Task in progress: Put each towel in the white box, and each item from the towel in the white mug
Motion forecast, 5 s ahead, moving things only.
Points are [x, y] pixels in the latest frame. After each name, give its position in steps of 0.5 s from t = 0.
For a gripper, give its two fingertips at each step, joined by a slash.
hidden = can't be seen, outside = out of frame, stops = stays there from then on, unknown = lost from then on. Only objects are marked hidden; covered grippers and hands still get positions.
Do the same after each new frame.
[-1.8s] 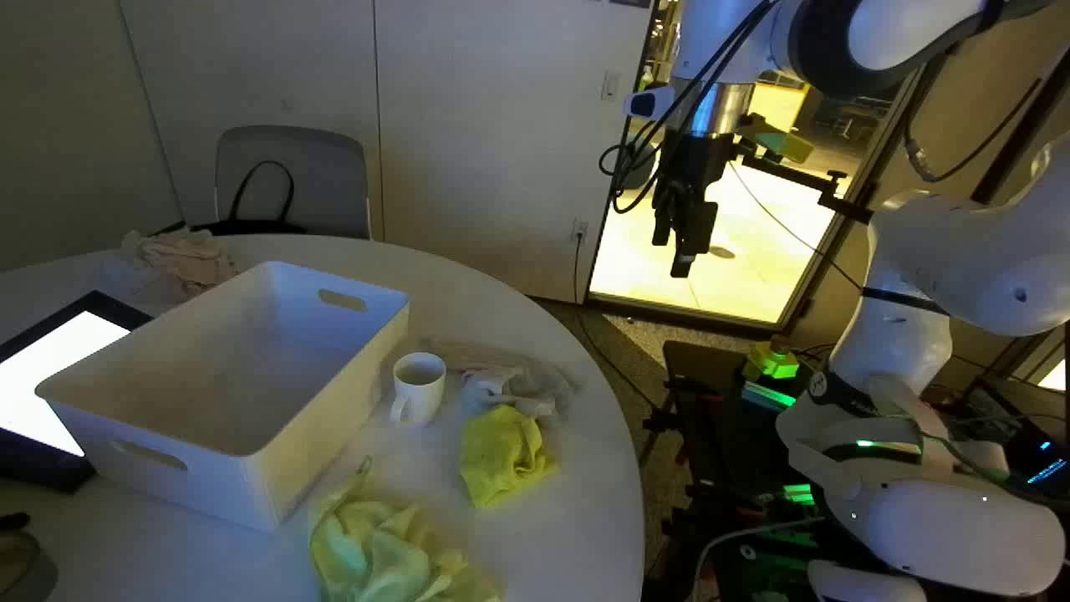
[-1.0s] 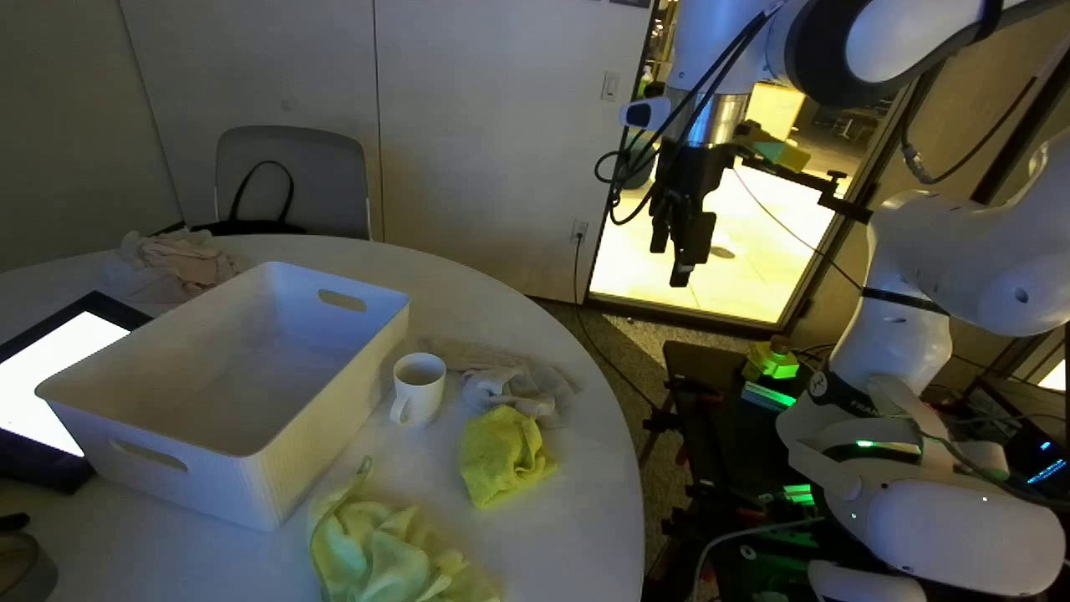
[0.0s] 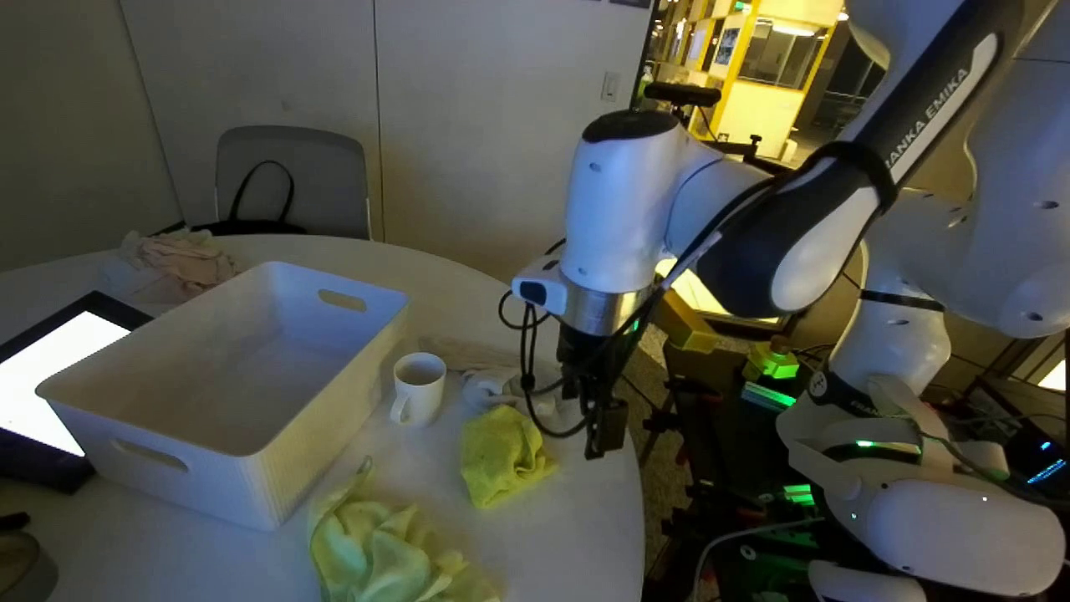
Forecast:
pale green towel: [388, 555] [388, 555] [388, 555] [388, 555] [385, 555] [378, 554] [374, 552] [377, 539] [404, 465] [420, 411] [430, 370]
gripper: [569, 396]/[592, 450] [519, 471]/[537, 537] [474, 528]/[477, 600] [454, 573]/outside [441, 578]/outside [426, 566]/outside [419, 575]/[417, 600] [436, 527]/[437, 536] [441, 415]/[441, 424] [450, 318]/[448, 326] [469, 273]/[467, 281]

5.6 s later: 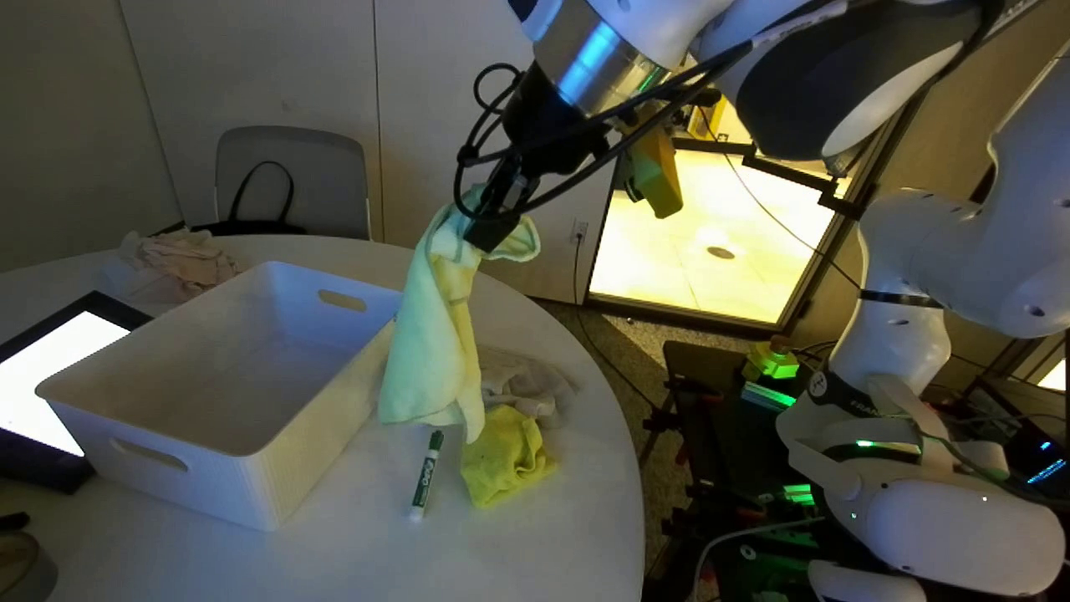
pale green towel: [441, 321] [410, 292] [363, 285] [320, 276] [295, 271] [278, 290] [272, 326] [262, 378] [256, 403] stops
gripper: [467, 235]/[465, 242] [440, 195]/[436, 202] [400, 184]/[394, 190] [364, 169]/[356, 174] [326, 159]/[316, 164] [282, 201]/[273, 205] [270, 233]/[254, 241] [299, 258]/[265, 292] [354, 263]/[336, 303] [426, 266]/[424, 302] [492, 306]/[500, 340]

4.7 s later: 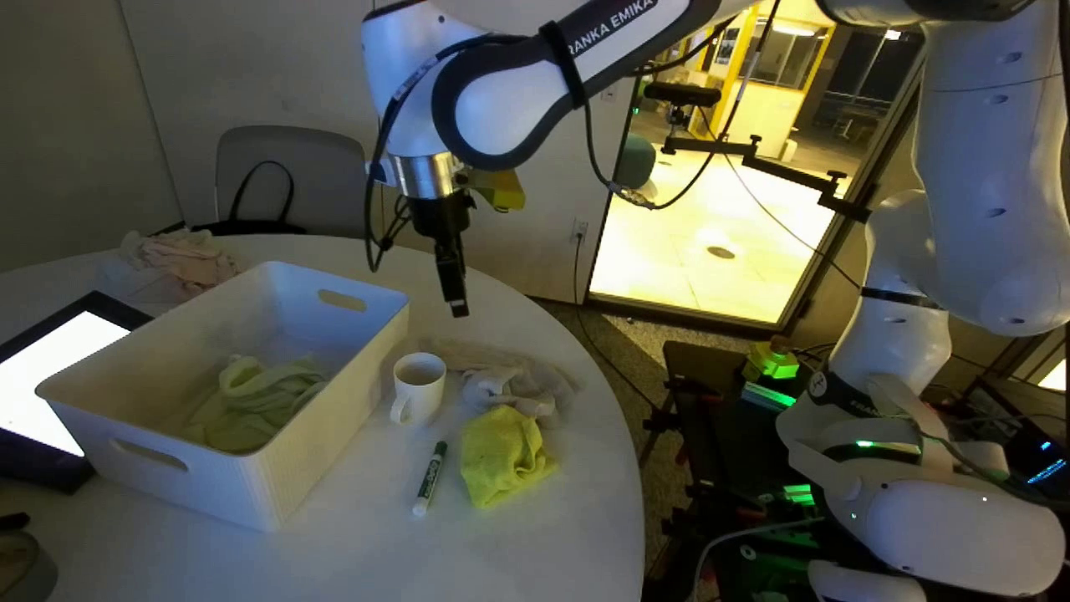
gripper: [458, 278]/[462, 312] [513, 337]/[520, 372] [507, 381]/[504, 421] [479, 405]/[457, 446] [456, 447]/[409, 479] [442, 475]/[385, 501] [443, 468]/[384, 489] [454, 470]/[395, 487] [457, 473]/[398, 486] [452, 462]/[395, 470] [444, 460]/[398, 466]

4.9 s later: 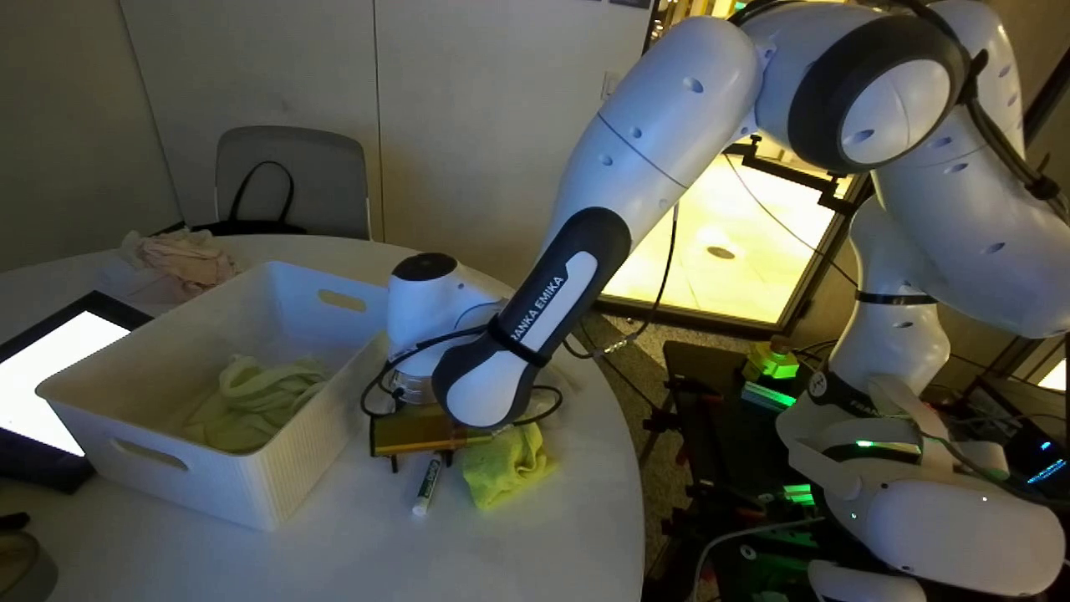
green-capped marker: [430, 478] [421, 477] [424, 466] [428, 437] [432, 408] [428, 363] [426, 357] [425, 372] [423, 373] [425, 378] [432, 390]
gripper: [447, 460]/[398, 467] [426, 464]/[409, 467] [429, 466]/[416, 469] [426, 444]/[414, 448] [432, 400]/[420, 403] [428, 352]/[417, 354] [428, 330]/[417, 330] [431, 352]/[420, 351] [428, 351]/[417, 350] [426, 346]/[415, 346] [437, 346]/[403, 348]

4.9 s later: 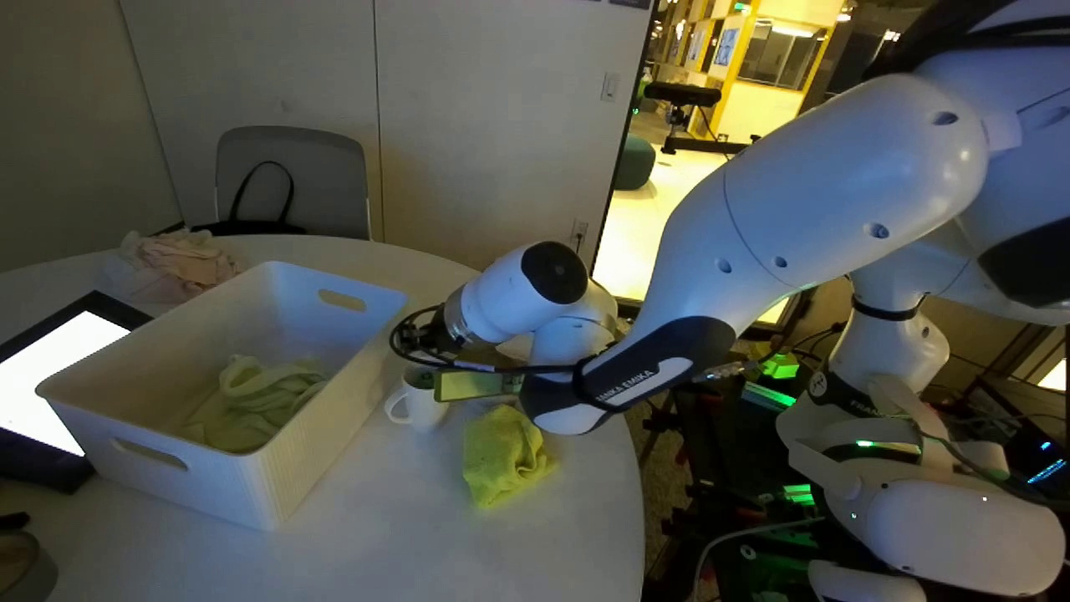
gripper: [436, 348]/[406, 350] [444, 319]/[394, 328] [471, 317]/[427, 335] [516, 329]/[478, 352] [546, 342]/[510, 362] [560, 367]/[527, 390] [556, 385]/[526, 409] [547, 386]/[519, 411] [548, 401]/[522, 427] [552, 406]/[525, 429] [535, 413]/[523, 423]

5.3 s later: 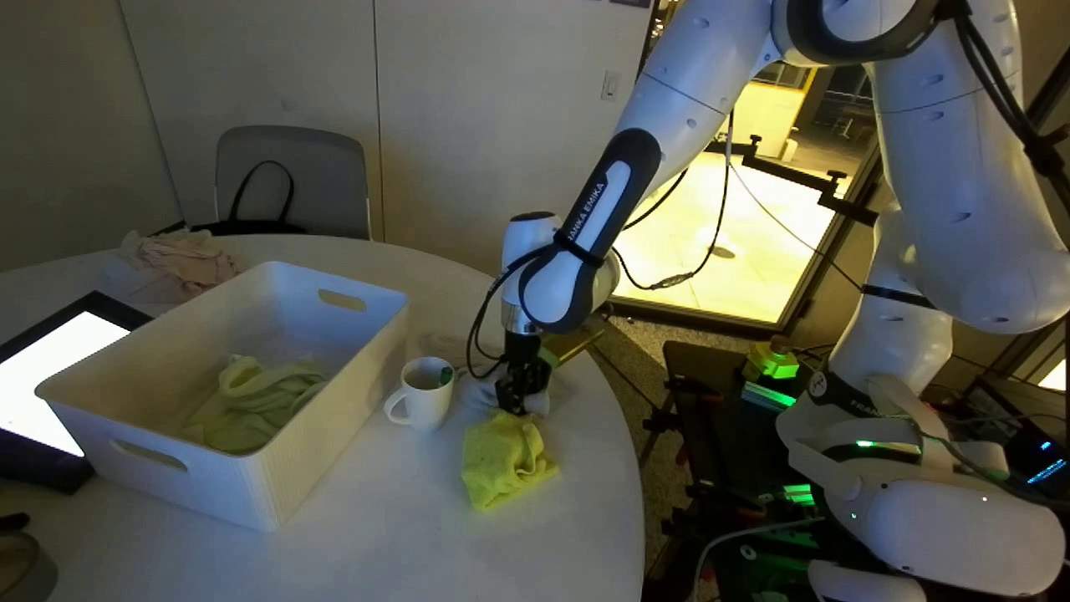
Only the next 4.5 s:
white towel: [503, 383] [495, 373] [487, 353] [478, 321] [471, 285] [470, 258] [472, 231] [475, 204] [429, 201] [372, 217]
small dark round object: hidden hidden hidden hidden [481, 360] [506, 350] [512, 348] [513, 348] [518, 347] [522, 345]
gripper: [528, 413]/[521, 418] [515, 387]/[508, 391] [503, 333]/[496, 338] [493, 275]/[485, 279] [491, 217]/[481, 219] [491, 186]/[480, 187] [481, 165]/[469, 164] [487, 135]/[474, 132] [449, 99]/[434, 95] [379, 126]/[363, 123]

